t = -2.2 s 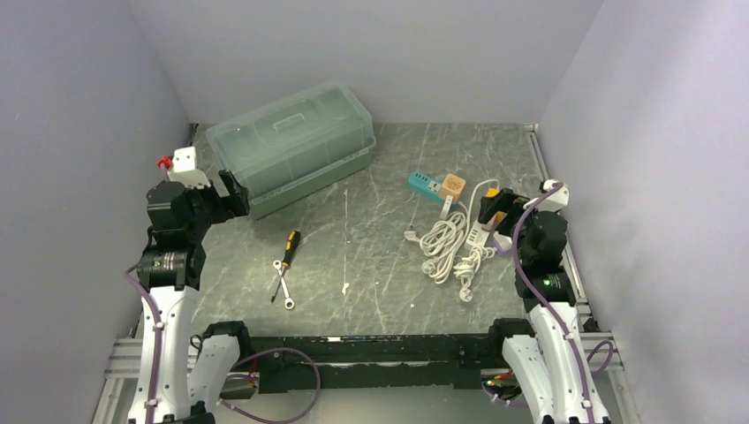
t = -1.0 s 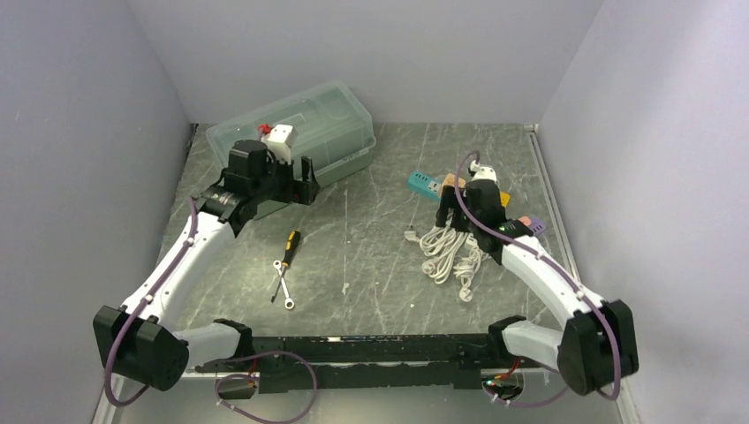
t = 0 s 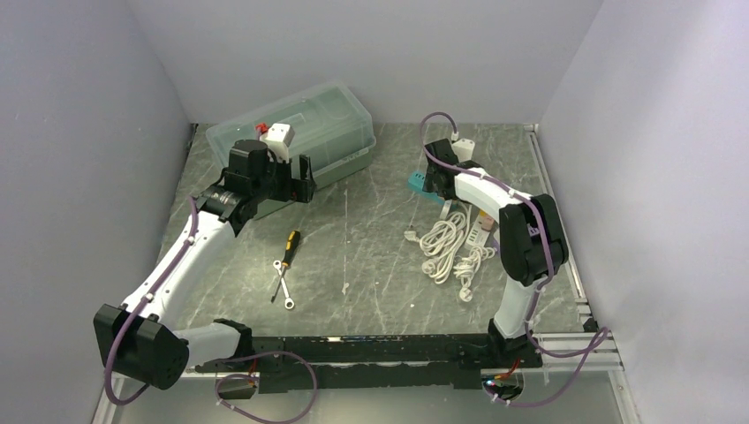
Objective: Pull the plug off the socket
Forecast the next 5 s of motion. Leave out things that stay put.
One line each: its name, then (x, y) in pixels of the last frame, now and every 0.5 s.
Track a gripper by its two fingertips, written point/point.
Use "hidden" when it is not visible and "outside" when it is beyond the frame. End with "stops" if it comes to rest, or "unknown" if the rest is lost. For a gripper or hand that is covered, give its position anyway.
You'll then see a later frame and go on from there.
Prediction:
teal power strip: (433, 190) (433, 190) (432, 191) (396, 202) (358, 227) (335, 253) stops
tan cube adapter: hidden hidden (449, 189) (429, 194) hidden hidden (351, 232) stops
flat white plug adapter: (447, 207) (448, 207) (449, 206) (419, 215) (389, 233) (373, 253) (367, 246) (369, 244) (369, 244) (369, 244) hidden
coiled white cord of teal strip: (439, 237) (439, 237) (439, 237) (429, 239) (421, 251) (421, 265) (421, 262) (420, 257) (419, 255) (419, 255) hidden
robot's left gripper: (284, 181)/(316, 185) (283, 181)/(316, 186) (283, 184)/(316, 189) (280, 182)/(313, 187) (275, 186)/(308, 190) (267, 204)/(301, 208) (285, 204)/(316, 210) (332, 220)/(355, 223) (334, 224)/(353, 227) (341, 228)/(356, 232) (345, 227)/(357, 230)
robot's right gripper: (438, 189)/(467, 197) (443, 187)/(467, 195) (442, 187)/(462, 192) (404, 194)/(424, 193) (358, 228)/(376, 218) (348, 249)/(372, 232) (357, 249)/(384, 230) (371, 255)/(392, 239) (369, 248)/(386, 236) (364, 253)/(379, 241) (360, 252)/(373, 243)

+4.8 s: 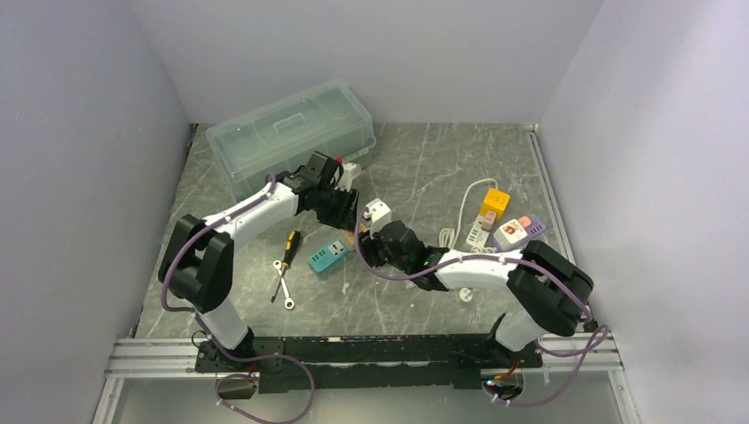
robot's left gripper: (344, 228)/(357, 231) (343, 224)/(355, 227) (343, 223)/(355, 226) (344, 222)/(356, 225) (346, 220)/(357, 223) (347, 219)/(358, 222) (349, 217)/(360, 220) (336, 215)/(360, 223) (325, 226)/(351, 238) (338, 227)/(363, 238) (339, 229)/(363, 239)

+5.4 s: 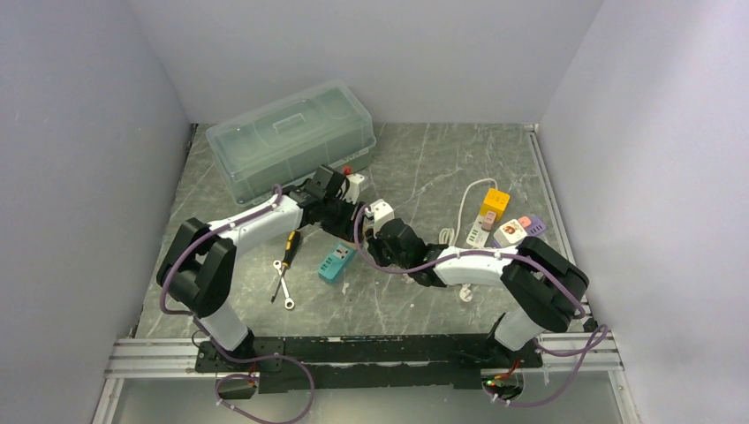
flat white plug adapter: hidden hidden hidden hidden hidden hidden hidden (421, 208) (407, 203) stops
robot's right gripper: (369, 249)/(373, 247) (369, 249)/(373, 246) (372, 246)/(376, 244) (369, 249)/(373, 246) (373, 244)/(377, 241) (372, 248)/(376, 245) (372, 249)/(376, 246) (406, 216)/(411, 214) (403, 206)/(407, 205) (396, 203)/(401, 203) (394, 204)/(415, 203)

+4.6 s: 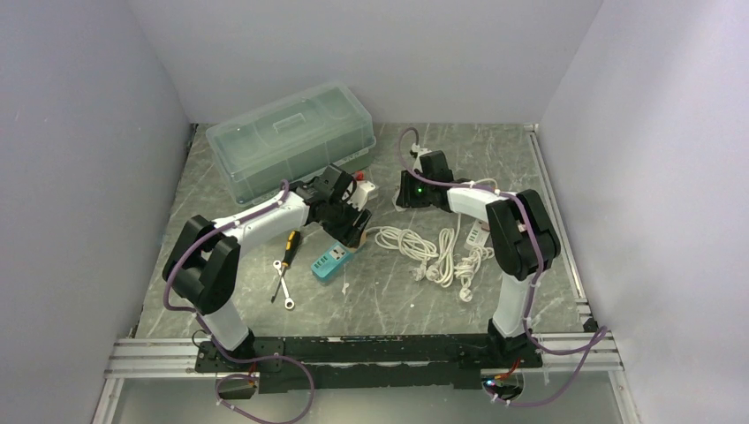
robot's left gripper: (344, 234)/(358, 246) (345, 235)/(359, 246) (341, 226)/(365, 242) (283, 206)/(313, 209) stops
robot's right gripper: (396, 203)/(405, 203) (396, 202)/(418, 201) (399, 199)/(427, 193) (360, 227)/(386, 209) (341, 249)/(364, 226) (339, 247)/(358, 227) (342, 242)/(357, 228) (348, 239)/(364, 227) (345, 245)/(362, 232) stops

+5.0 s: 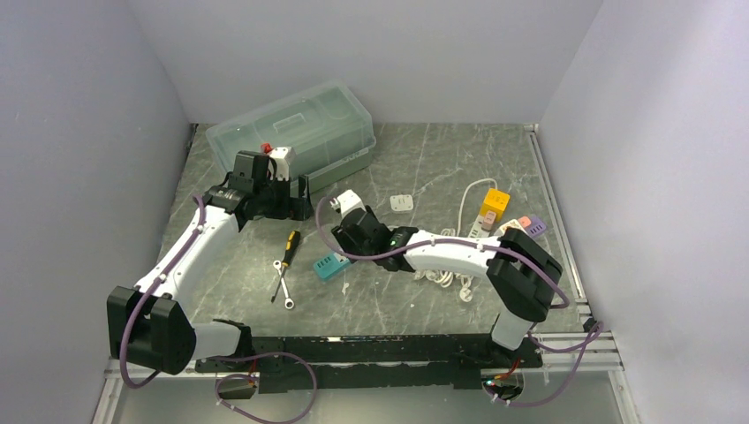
teal power strip: (339, 260) (341, 260) (349, 252) (350, 251) (350, 251) (350, 251) (350, 251) (350, 251) (347, 250) (337, 249) (347, 226)
tan cube adapter: hidden hidden hidden (376, 226) (387, 203) (383, 203) (385, 201) (386, 199) (386, 199) (384, 198) (386, 187)
flat white plug adapter: (401, 203) (401, 203) (401, 203) hidden (403, 204) (404, 204) (404, 203) (405, 203) (405, 202) (405, 202) (407, 184)
coiled white cord of teal strip: (411, 253) (411, 253) (415, 247) (415, 246) (415, 245) (415, 245) (415, 245) (415, 245) (411, 246) (399, 248) (401, 235)
robot's left gripper: (283, 210)/(313, 212) (283, 210)/(313, 212) (288, 210)/(317, 213) (312, 220)/(337, 224) (292, 207)/(322, 212) stops
robot's right gripper: (349, 245)/(366, 233) (351, 244)/(368, 232) (360, 235)/(379, 226) (369, 225)/(388, 219) (380, 200)/(399, 196) (375, 200)/(392, 198) (371, 196)/(399, 195) (404, 192)/(435, 191) (416, 235)/(440, 235) (393, 253)/(412, 249) (395, 231)/(400, 230)

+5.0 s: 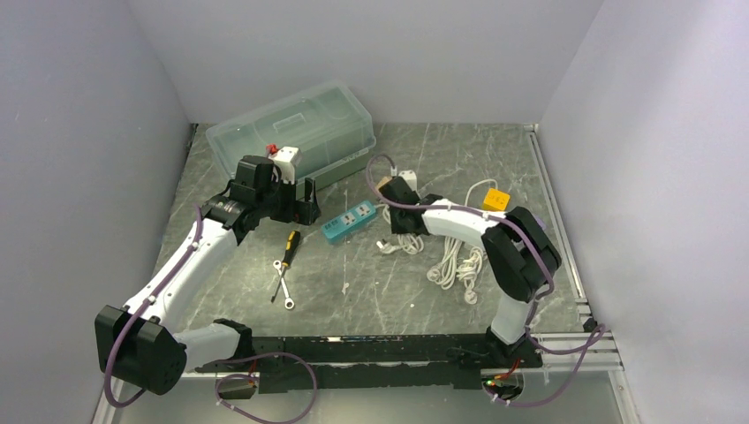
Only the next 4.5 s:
teal power strip: (350, 221) (381, 184) (385, 179) stops
tan cube adapter: (386, 185) (391, 156) stops
flat white plug adapter: (407, 180) (436, 152) hidden (447, 176) stops
white power strip: (483, 226) (483, 226) (483, 226) (483, 226) (483, 226) (480, 226) (464, 228) (443, 236) (406, 244) (396, 246)
yellow cube adapter: (495, 203) hidden hidden hidden hidden hidden (452, 211) (430, 223) (391, 224) (380, 226)
small pink plug: hidden hidden (488, 220) hidden (487, 221) (485, 221) hidden (455, 228) hidden (398, 240)
coiled white cord of teal strip: (403, 232) (426, 201) (433, 196) (432, 193) (432, 193) (429, 194) (414, 198) (405, 205) (400, 204) (399, 204)
coiled white cord of white strip: (447, 260) (447, 260) (447, 260) (447, 260) (446, 262) (439, 271) (415, 301) (394, 307) (362, 296) (353, 293)
robot's left gripper: (290, 207)/(320, 212) (290, 207)/(320, 212) (290, 207)/(320, 212) (290, 207)/(321, 213) (290, 207)/(321, 213) (290, 207)/(321, 213) (290, 207)/(320, 212) (277, 207)/(309, 209) (253, 204)/(285, 201) (259, 202)/(292, 201)
robot's right gripper: (398, 227)/(404, 226) (424, 194)/(429, 195) (428, 182)/(458, 186) (454, 213)/(476, 218) (454, 208)/(468, 210) (452, 217)/(453, 218) (404, 240)/(405, 240) (357, 255)/(358, 255) (319, 244)/(321, 244) (316, 240)/(343, 224)

